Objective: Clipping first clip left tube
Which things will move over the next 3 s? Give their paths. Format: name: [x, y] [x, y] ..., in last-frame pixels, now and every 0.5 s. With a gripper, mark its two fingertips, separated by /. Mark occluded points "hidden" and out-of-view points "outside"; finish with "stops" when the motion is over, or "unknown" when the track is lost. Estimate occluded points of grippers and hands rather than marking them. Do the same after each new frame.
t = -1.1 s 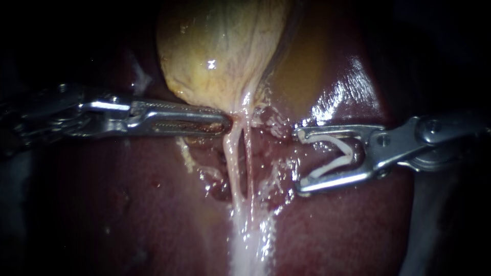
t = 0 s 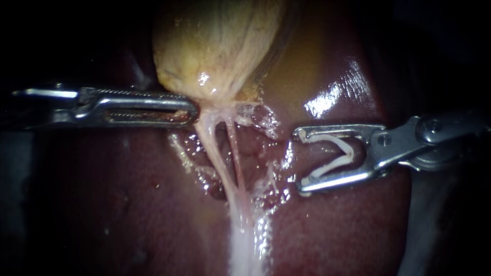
white surgical clip: [328, 157] [324, 158] [273, 172] [245, 186] [228, 200] [222, 203] [216, 205]
right gripper: [294, 133]/[297, 191] [290, 133]/[294, 192] [242, 150]/[241, 203] [216, 165]/[215, 216] [199, 182]/[199, 226] [194, 193]/[194, 221] [188, 203]/[188, 215]

